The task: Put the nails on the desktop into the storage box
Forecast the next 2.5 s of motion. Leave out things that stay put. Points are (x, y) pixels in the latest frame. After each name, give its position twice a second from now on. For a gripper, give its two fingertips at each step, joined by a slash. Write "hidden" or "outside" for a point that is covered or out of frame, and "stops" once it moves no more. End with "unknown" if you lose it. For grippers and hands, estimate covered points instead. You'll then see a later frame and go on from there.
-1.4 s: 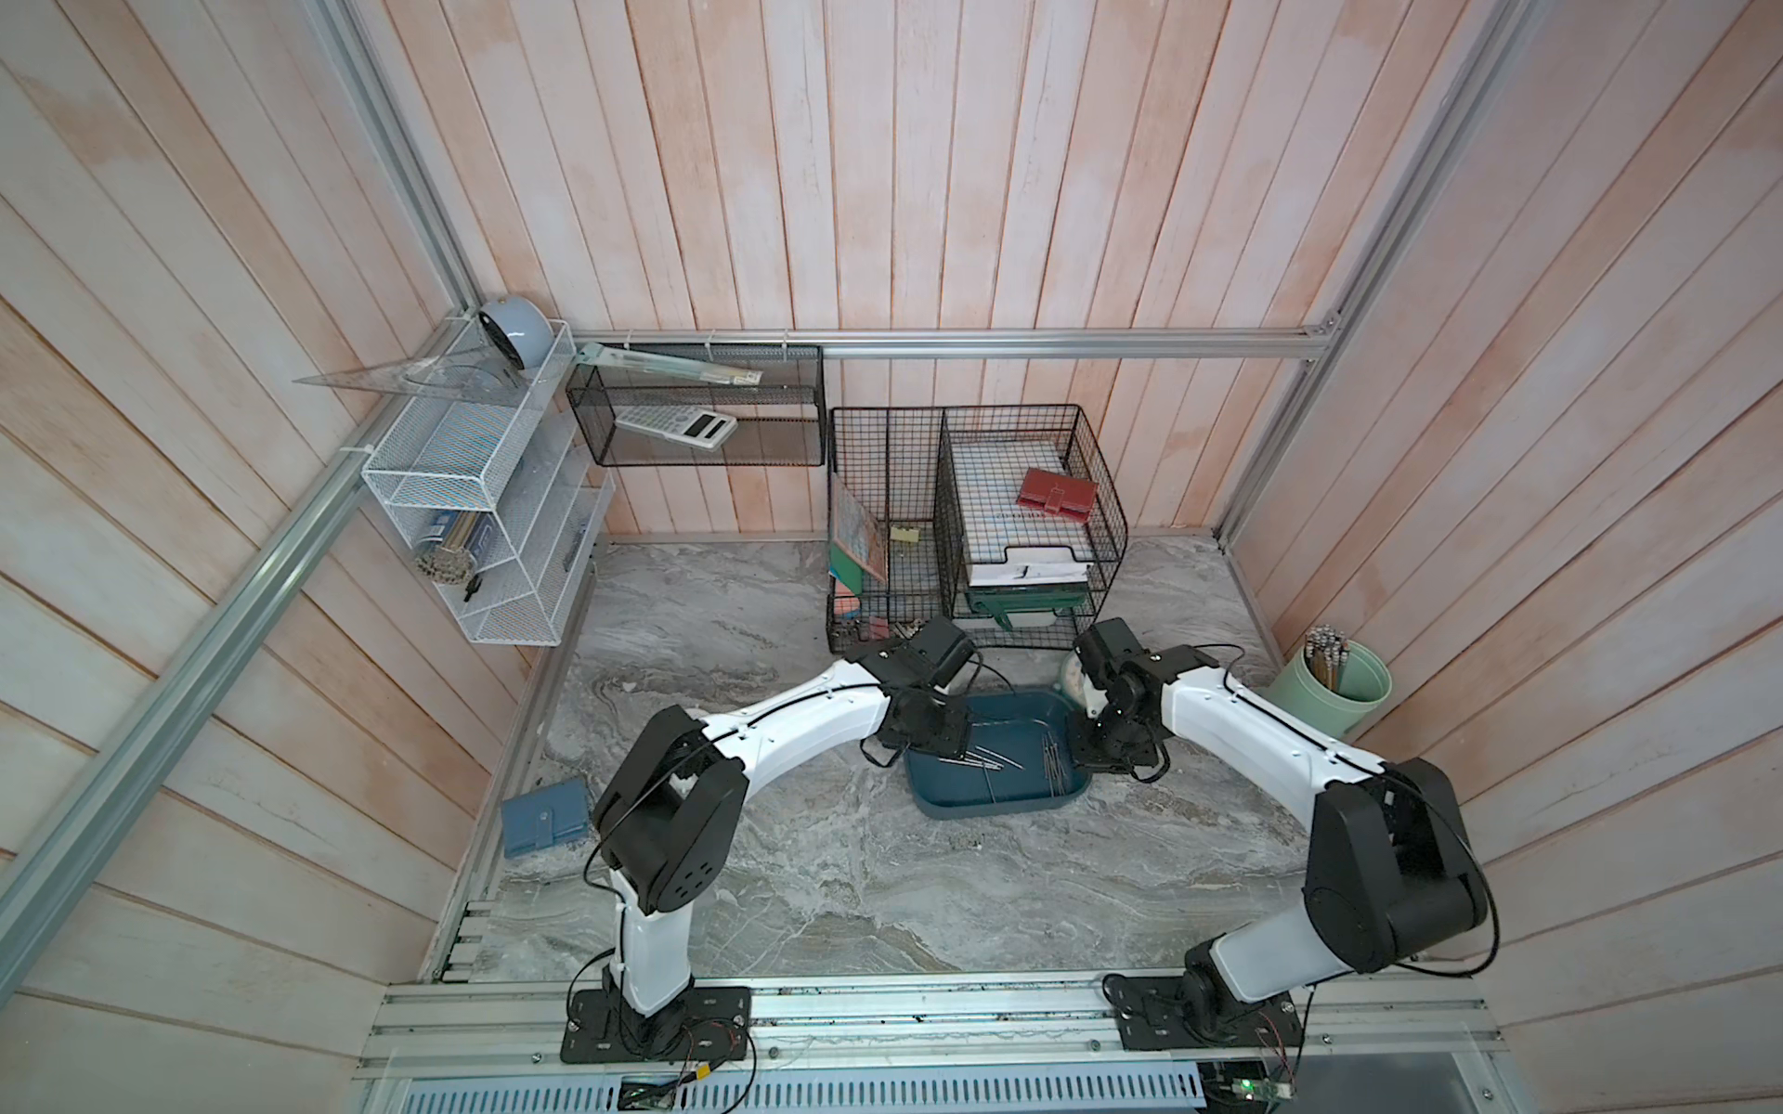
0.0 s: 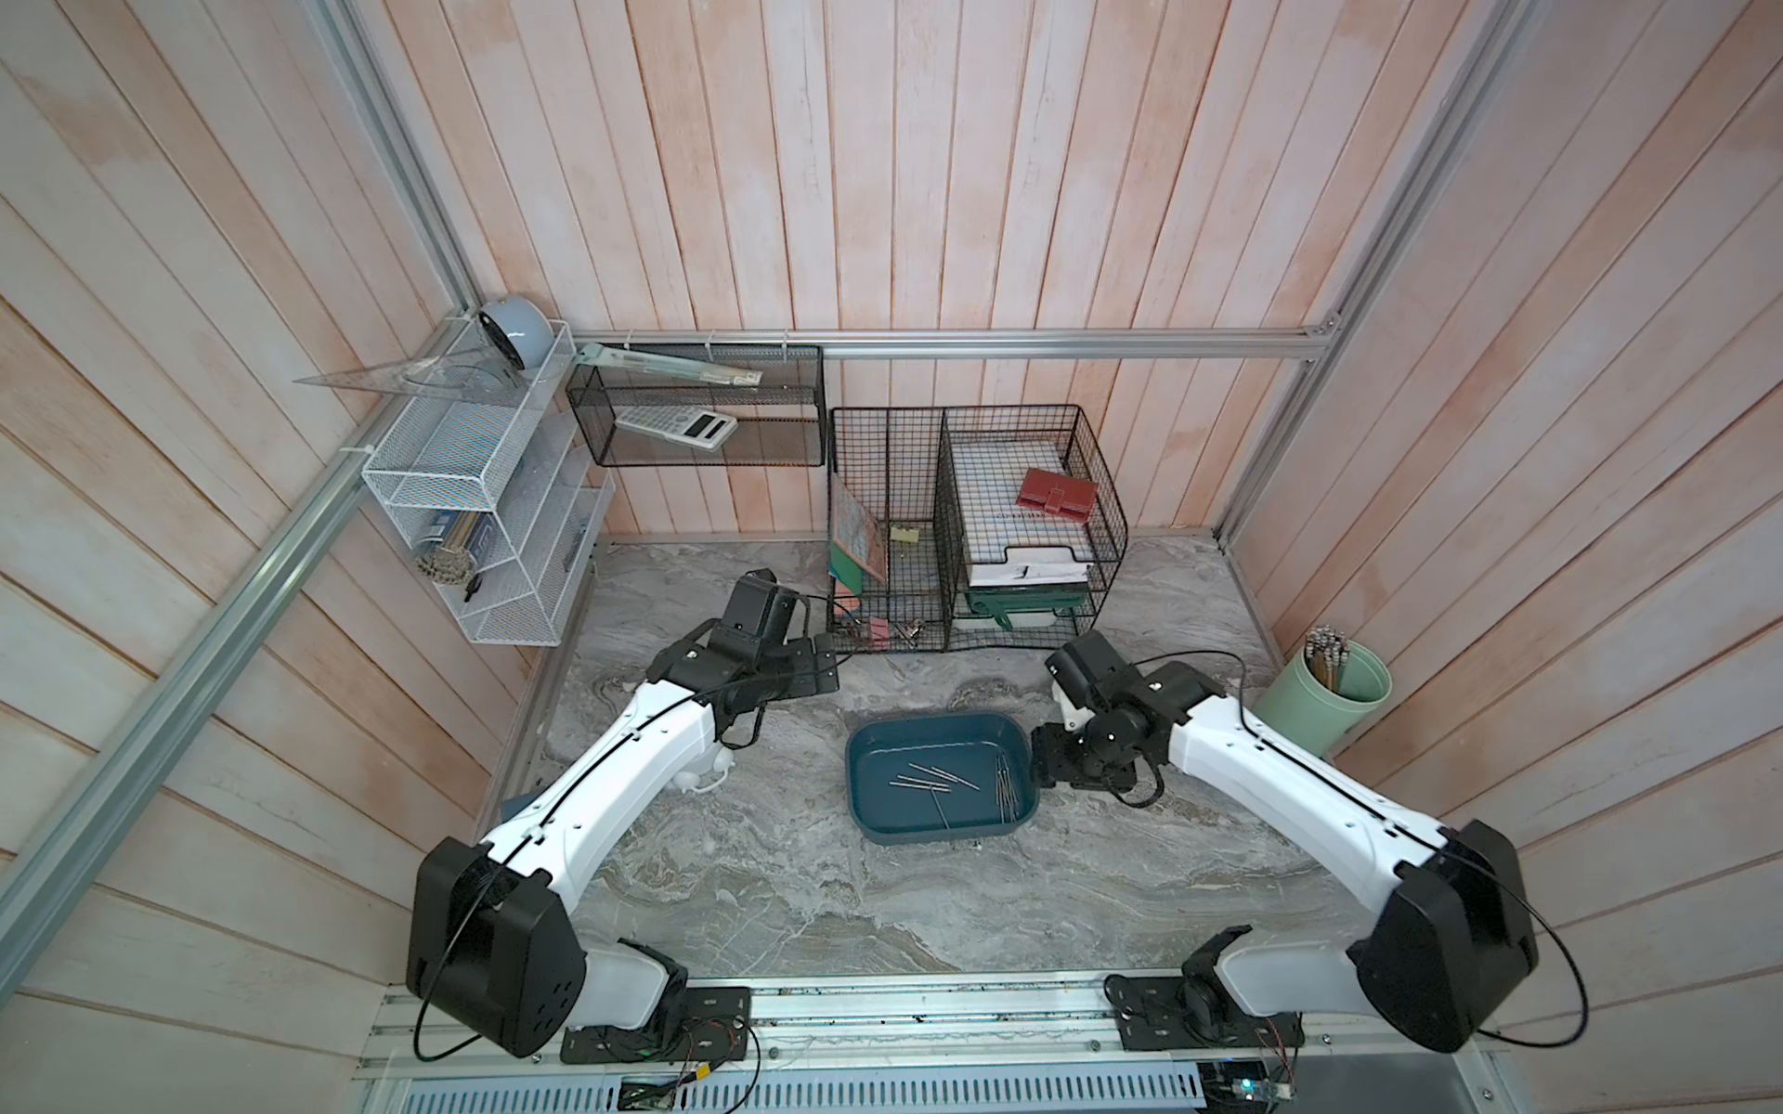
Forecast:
left gripper: (841, 643)/(844, 668) (621, 708)/(707, 678) (594, 726)/(684, 686) (606, 713)/(693, 677) stops
right gripper: (1039, 777)/(1039, 741) (1146, 691)/(1248, 708) (1169, 701)/(1279, 731) (1152, 691)/(1252, 715) (1140, 677)/(1235, 696) (1140, 677)/(1237, 696)

